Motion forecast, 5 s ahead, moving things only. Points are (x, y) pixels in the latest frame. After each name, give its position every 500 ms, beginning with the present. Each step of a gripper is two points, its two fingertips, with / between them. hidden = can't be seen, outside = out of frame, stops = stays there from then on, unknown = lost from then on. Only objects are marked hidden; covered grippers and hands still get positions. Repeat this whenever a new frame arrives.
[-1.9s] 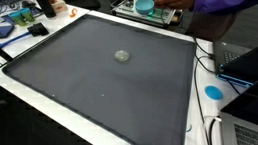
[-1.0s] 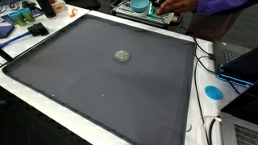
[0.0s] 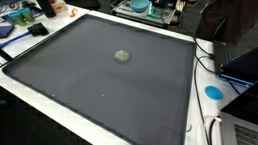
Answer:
teal measuring scoop: (139, 4) (139, 5) (139, 11) (139, 25) (139, 39) (139, 49) (137, 52) (136, 55) (132, 58) (127, 62) (116, 65)
gripper: outside outside (143, 1)/(153, 7) (142, 13)/(152, 20) (139, 24)/(149, 30) (133, 30)/(145, 36) (131, 32)/(142, 39) (130, 33)/(142, 39) (129, 37)/(141, 43) (126, 42)/(138, 47) (119, 46)/(132, 51)

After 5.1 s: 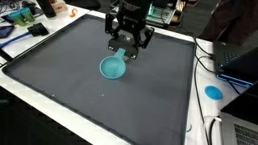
teal measuring scoop: (113, 66) (101, 59) (91, 48) (89, 40) (87, 33) (89, 30) (91, 27) (96, 26) (103, 26) (109, 27) (117, 29)
gripper: (117, 47)/(130, 52) (109, 43)/(121, 47) (101, 34)/(113, 37) (99, 28)/(110, 30) (98, 25)/(109, 26) (100, 24)/(110, 24) (101, 23)/(111, 22) (103, 23)/(114, 23) (108, 24)/(119, 24) (113, 25)/(124, 25) (118, 26)/(129, 26)

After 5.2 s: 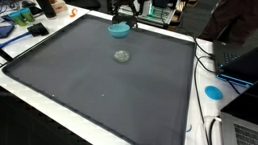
teal measuring scoop: (119, 30) (125, 32) (130, 33) (133, 36) (130, 41) (127, 46) (126, 42) (126, 34) (130, 15) (133, 2) (134, 0)
gripper: (120, 26)/(131, 27) (125, 26)/(136, 27) (128, 24)/(140, 26) (130, 25)/(142, 27) (129, 28)/(141, 31) (125, 31)/(137, 34) (117, 30)/(130, 33) (117, 21)/(131, 23) outside/(130, 0) outside outside

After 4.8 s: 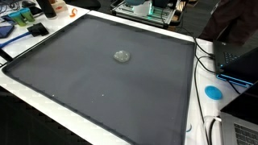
teal measuring scoop: (134, 0) (135, 0) (130, 22) (126, 39) (122, 47) (121, 49) stops
gripper: outside outside (113, 11)/(123, 7) (112, 29)/(120, 26) (109, 38)/(117, 35) (108, 40)/(116, 37) stops

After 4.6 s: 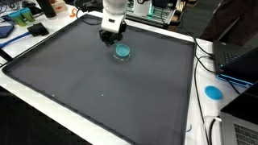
teal measuring scoop: (122, 50) (122, 50) (122, 50) (122, 50) (123, 48) (128, 42) (138, 34) (149, 31) (152, 36) (153, 44) (151, 51)
gripper: (108, 41)/(116, 38) (108, 41)/(115, 38) (108, 41)/(115, 38) (108, 41)/(115, 38) (108, 41)/(115, 36) (111, 35)/(119, 31) (118, 24)/(128, 21) (132, 16)/(142, 16) (136, 18)/(146, 19) (137, 26)/(147, 28) (140, 33)/(149, 35)

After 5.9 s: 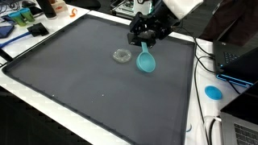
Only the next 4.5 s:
teal measuring scoop: (146, 60) (137, 63) (112, 62) (89, 60) (74, 54) (76, 45) (78, 39) (84, 36) (90, 33) (95, 31)
gripper: (134, 39)/(144, 42) (128, 41)/(140, 44) (113, 41)/(126, 43) (97, 46)/(107, 48) (93, 43)/(100, 42) (95, 39)/(100, 35) (97, 37)/(102, 32) (101, 35)/(106, 30) (105, 33)/(110, 28) (110, 32)/(116, 27)

